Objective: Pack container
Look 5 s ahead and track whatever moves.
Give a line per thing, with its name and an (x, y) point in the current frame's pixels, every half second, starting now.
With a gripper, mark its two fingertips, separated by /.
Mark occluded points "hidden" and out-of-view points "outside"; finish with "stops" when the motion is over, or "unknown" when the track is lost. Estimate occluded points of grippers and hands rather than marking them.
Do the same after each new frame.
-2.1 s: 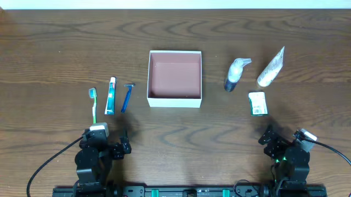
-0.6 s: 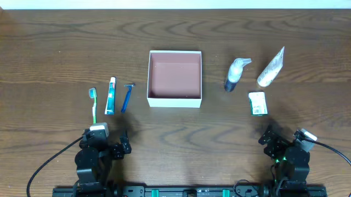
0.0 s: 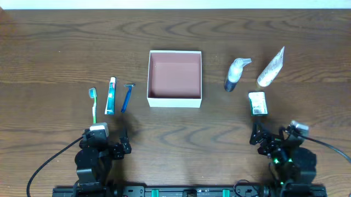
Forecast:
clear pump bottle with blue liquid: (235, 74) (235, 74) (235, 74) (235, 74) (235, 74) (235, 74) (234, 71) (203, 67) (193, 73) (194, 69) (194, 68)
right gripper: (256, 120)/(288, 129) (245, 101)/(279, 106) (228, 81)/(262, 82) (224, 72)/(255, 72) (226, 70)/(249, 71) (229, 69)/(242, 72) (229, 68)/(241, 70) (198, 65)/(211, 65) (186, 71)/(200, 69) (186, 68)/(202, 66) (197, 66)/(221, 63)

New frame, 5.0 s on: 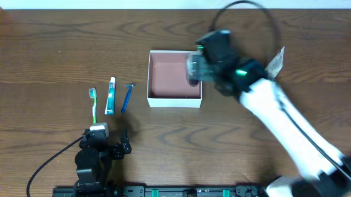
white lotion tube: (271, 69) (272, 69) (274, 70) (270, 60) (243, 55) (206, 57) hidden (182, 51) stops
right gripper: (190, 67)/(215, 62) (262, 61)/(284, 69) (271, 65)/(283, 72) (267, 55)/(278, 63) (242, 50)/(250, 60) (196, 58)/(203, 63) (176, 66)/(189, 63) (174, 65)/(193, 60) (227, 67)/(249, 72) (276, 70)/(301, 83) (277, 71)/(302, 84)

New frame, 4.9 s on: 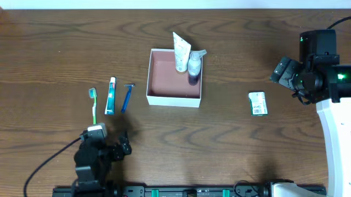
green and white toothbrush: (94, 112) (94, 112) (94, 112) (94, 112) (93, 112) (94, 112) (116, 88) (156, 76) (173, 79) (176, 78) (172, 79)
left gripper: (87, 132)/(124, 130) (82, 101)/(117, 99) (75, 94)/(103, 90) (80, 99)/(99, 96) (88, 102)/(94, 101) (86, 102)/(91, 100) (109, 78)/(114, 77) (149, 68)/(154, 66) (164, 70)/(169, 69) (165, 71)/(172, 70) (155, 73)/(168, 77)

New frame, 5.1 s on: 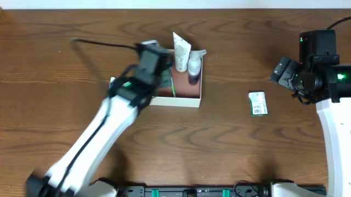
teal and red toothpaste tube: (111, 96) (111, 96) (111, 96) (110, 95) (113, 84) (138, 83) (163, 82) (177, 82) (182, 83) stops
left gripper: (154, 74)/(167, 78) (100, 84)/(115, 85) (105, 92)/(118, 93) (107, 93)/(114, 94) (109, 82)/(116, 82) (132, 79)/(140, 80) (154, 76)/(163, 78) (148, 81)/(159, 83) (116, 92)/(129, 95) (123, 97)/(132, 99) (125, 98)/(130, 99)

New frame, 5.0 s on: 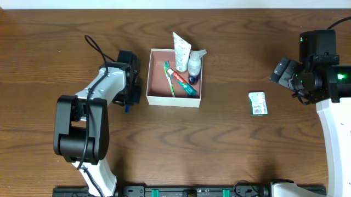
blue razor: (128, 97) (122, 100) hidden hidden (164, 79) (164, 79) (164, 79) (164, 79) (164, 79) (164, 79) hidden
green and white soap packet: (258, 103) (258, 103) (258, 103) (258, 103) (258, 103) (258, 103) (258, 103) (257, 103) (245, 97) (191, 71) (168, 75)
left gripper: (126, 98)/(130, 99) (129, 92)/(133, 93) (149, 76)/(154, 77) (140, 76)/(149, 80) (131, 76)/(145, 82) (83, 88)/(99, 101) stops
right gripper: (277, 71)/(302, 84) (277, 71)/(302, 84) (277, 71)/(302, 84) (276, 67)/(301, 80) (275, 62)/(301, 76) (248, 71)/(282, 76) (244, 90)/(278, 94) (245, 104)/(274, 106) (238, 97)/(254, 96) (186, 76)/(199, 66) (163, 81)/(176, 70)

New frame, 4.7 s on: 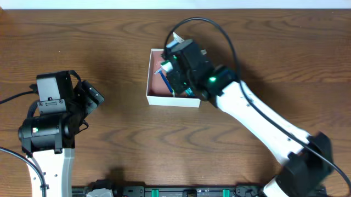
green and white soap packet: (171, 70) (166, 78) (163, 84) stops
left gripper: (82, 88)/(98, 101) (82, 88)/(98, 101) (82, 88)/(98, 101) (82, 88)/(98, 101) (82, 88)/(98, 101) (82, 88)/(98, 101) (82, 88)/(98, 101) (82, 88)/(98, 101) (82, 88)/(98, 101) (83, 91)/(99, 102) (84, 107)/(108, 111)
right gripper: (165, 75)/(178, 65) (161, 85)/(174, 73) (163, 88)/(179, 74) (185, 86)/(211, 71) (239, 88)/(273, 82) (274, 90)/(313, 92) (264, 109)/(302, 111) (255, 124)/(293, 126) stops

